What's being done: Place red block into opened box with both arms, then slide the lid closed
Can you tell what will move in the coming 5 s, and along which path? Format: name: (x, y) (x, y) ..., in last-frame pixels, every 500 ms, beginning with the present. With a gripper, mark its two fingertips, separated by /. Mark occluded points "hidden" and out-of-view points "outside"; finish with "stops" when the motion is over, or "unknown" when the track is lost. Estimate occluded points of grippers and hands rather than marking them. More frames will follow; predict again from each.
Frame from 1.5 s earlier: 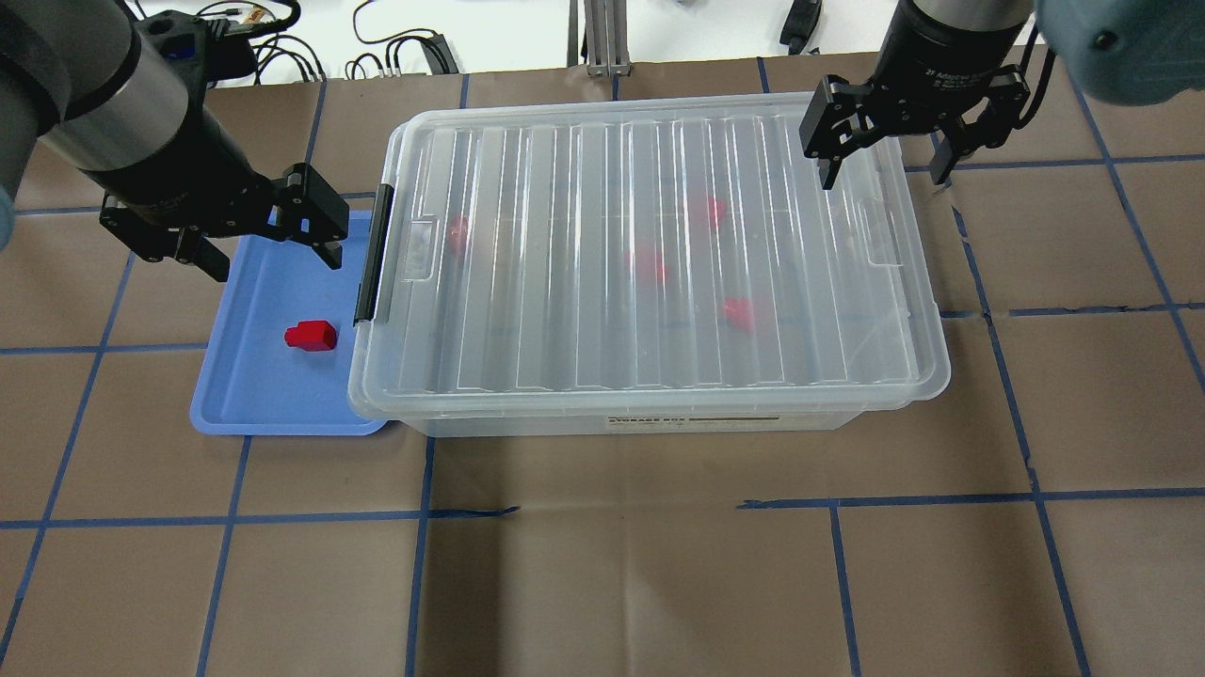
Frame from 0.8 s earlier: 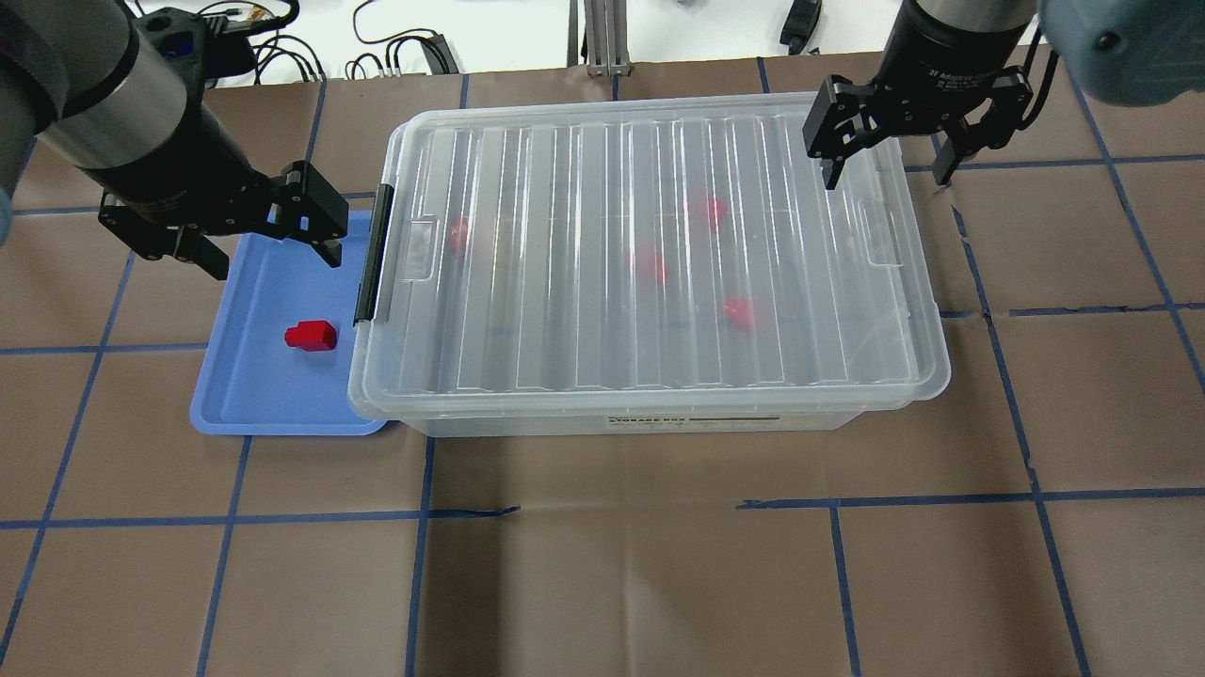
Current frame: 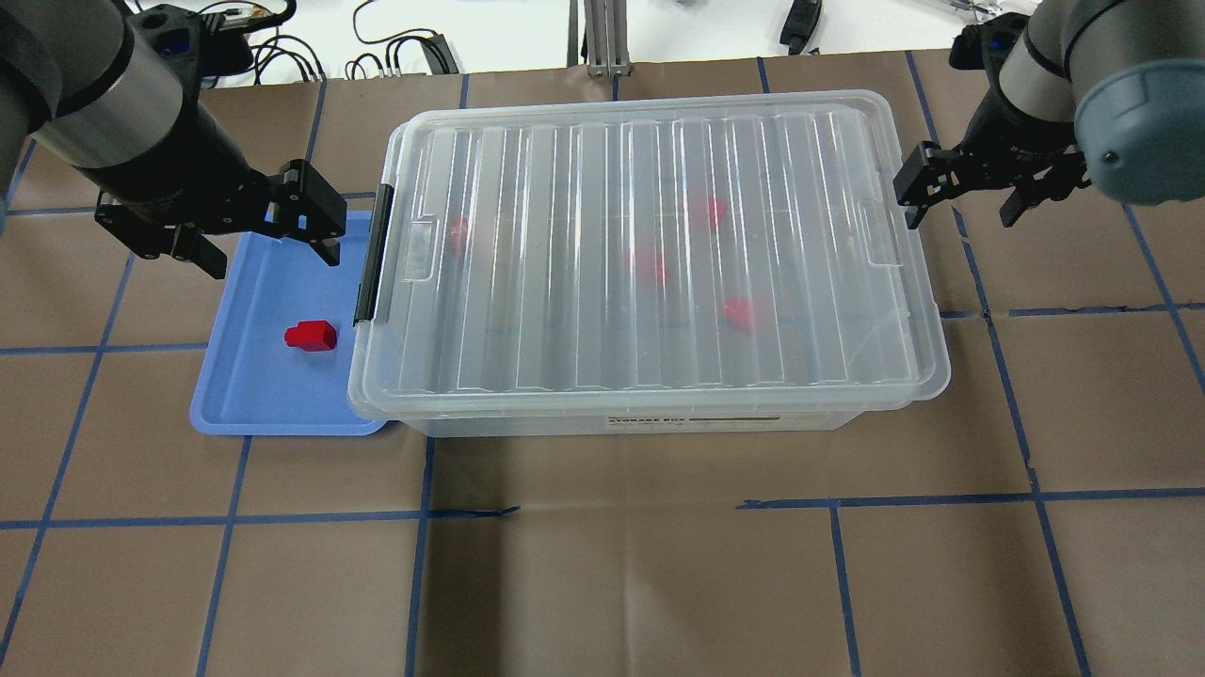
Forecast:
clear plastic lid: (650, 254) (651, 253) (653, 253) (655, 252) (677, 250) (717, 249) (758, 248) (797, 249) (826, 252) (839, 252) (840, 252)
robot's left gripper: (230, 269)/(333, 256) (230, 269)/(333, 257) (231, 269)/(335, 257) (233, 270)/(336, 257) (233, 270)/(336, 257) (234, 268)/(336, 262) (237, 254)/(325, 281) (235, 238)/(282, 300) (239, 220)/(235, 293) (266, 237)/(253, 302) (281, 271)/(271, 333)
robot's right gripper: (913, 222)/(1001, 220) (911, 253)/(995, 249) (906, 261)/(990, 256) (907, 272)/(988, 262) (923, 268)/(1003, 257) (967, 263)/(1047, 249) (1006, 265)/(1088, 251) (1053, 270)/(1140, 256) (1086, 269)/(1176, 254) (1121, 256)/outside (1119, 222)/outside

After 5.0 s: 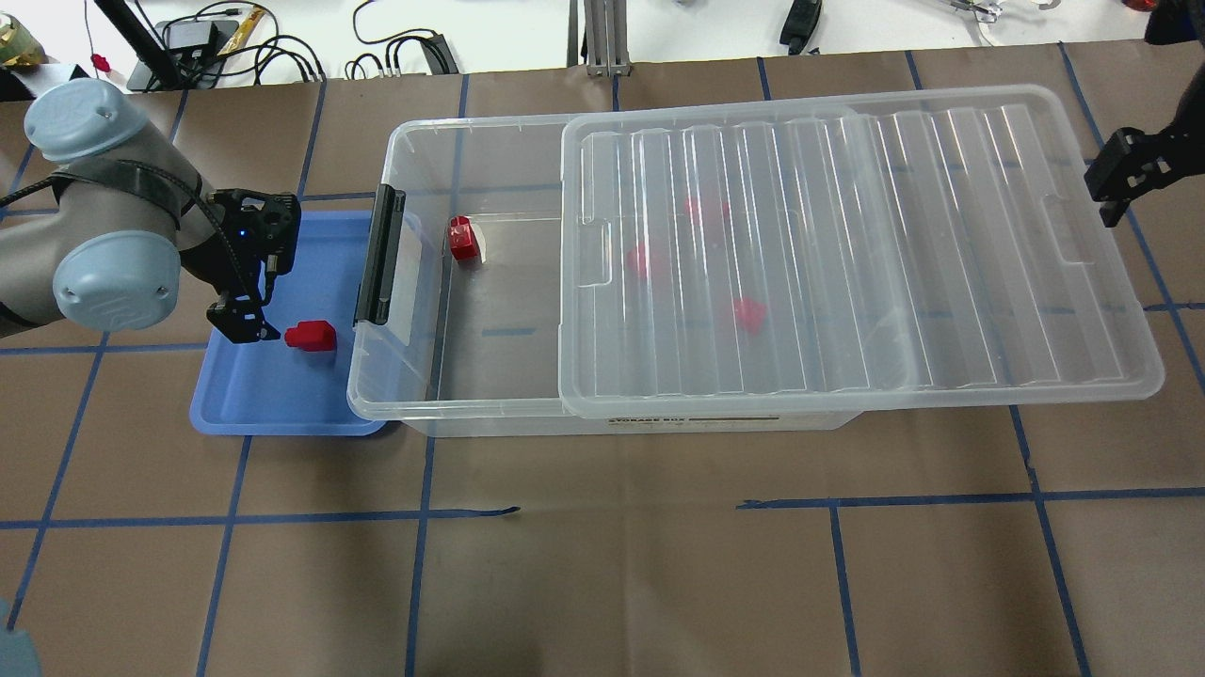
red block: (311, 337) (311, 337) (311, 337) (309, 331) (296, 312) (301, 278) (376, 267) (457, 280) (492, 300) (498, 310) (497, 314)
robot's left gripper: (283, 273)/(274, 335) (307, 294)/(298, 351) (313, 305)/(305, 353) (312, 315)/(307, 336) (300, 299)/(295, 321) (289, 266)/(285, 291) (375, 244)/(374, 270) (463, 266)/(463, 289) (494, 283)/(494, 305) (499, 300)/(499, 324) (483, 256)/(484, 314)
robot's right gripper: (1108, 218)/outside (954, 176)/(1064, 181) (843, 186)/(951, 196) (837, 189)/(946, 199) (837, 191)/(945, 200) (835, 191)/(943, 201) (837, 193)/(943, 202) (840, 194)/(945, 204) (857, 201)/(962, 214) (874, 198)/(980, 211) (944, 190)/(1049, 200)

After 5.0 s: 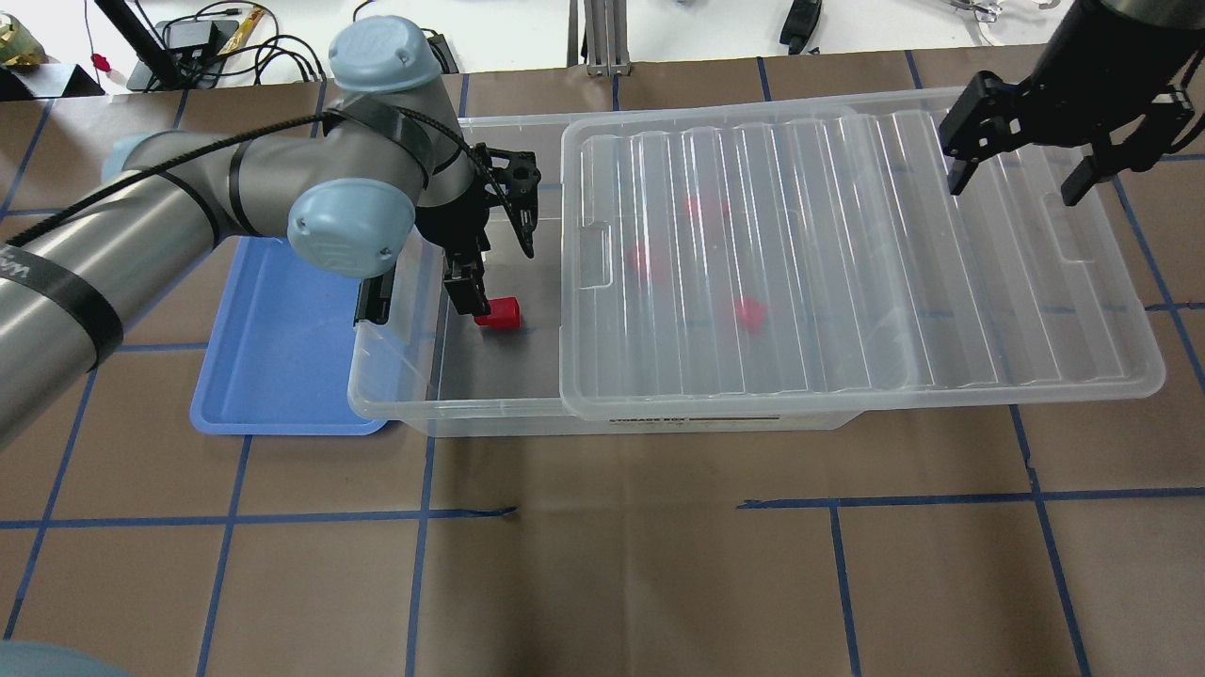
clear plastic lid: (840, 252) (840, 252) (840, 252) (840, 252) (840, 252) (840, 252) (830, 254) (812, 255) (791, 253) (767, 252) (735, 250)
robot's left gripper: (479, 252)/(481, 310) (431, 224)/(443, 289) (375, 229)/(419, 290) (328, 195)/(410, 227) (310, 195)/(406, 197) stops
robot's right gripper: (955, 189)/(1060, 198) (1096, 190)/(1198, 190) (1203, 205)/outside (1178, 253)/outside (1154, 286)/outside (1138, 302)/outside (1123, 317)/outside (1110, 326)/(1195, 325) (1084, 317)/(1169, 316) (1061, 308)/(1146, 306) (1027, 298)/(1114, 296)

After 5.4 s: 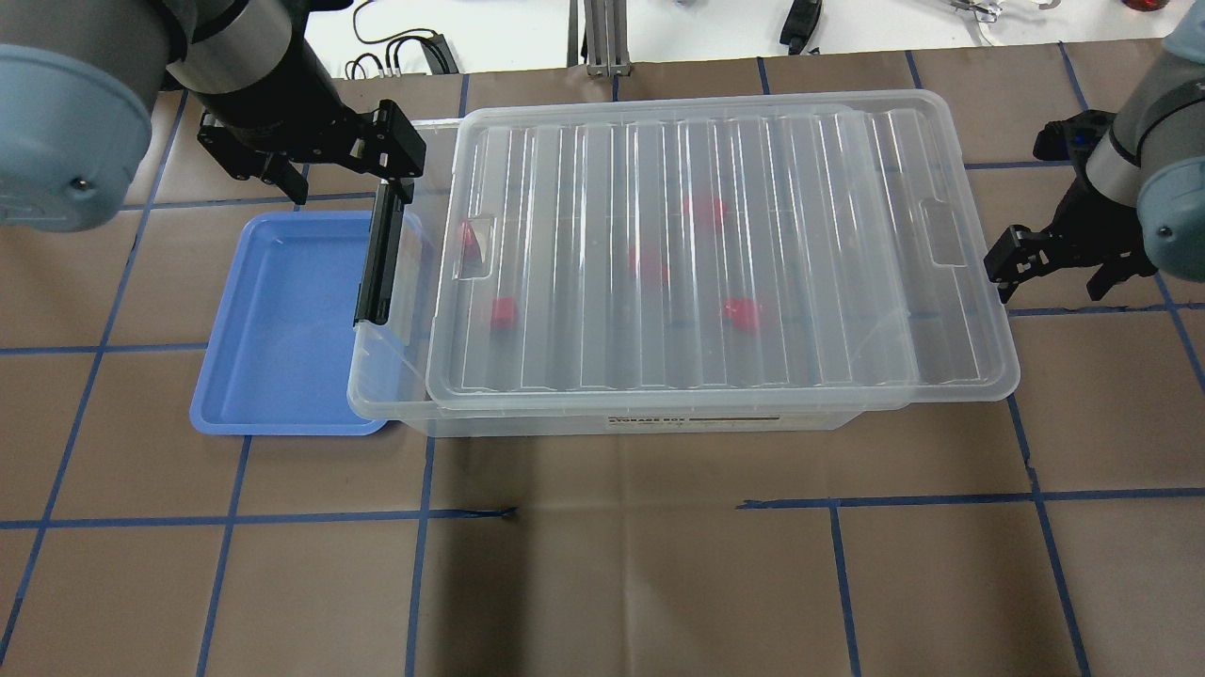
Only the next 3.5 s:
clear plastic lid: (714, 252) (678, 254) (645, 254) (633, 257) stops
robot's right gripper: (1003, 296)/(1089, 293) (966, 294)/(1050, 291) (935, 294)/(1019, 290) (928, 281)/(1013, 275) (955, 220)/(1052, 214) (874, 190)/(981, 189) (824, 196)/(931, 198) (827, 195)/(934, 197)

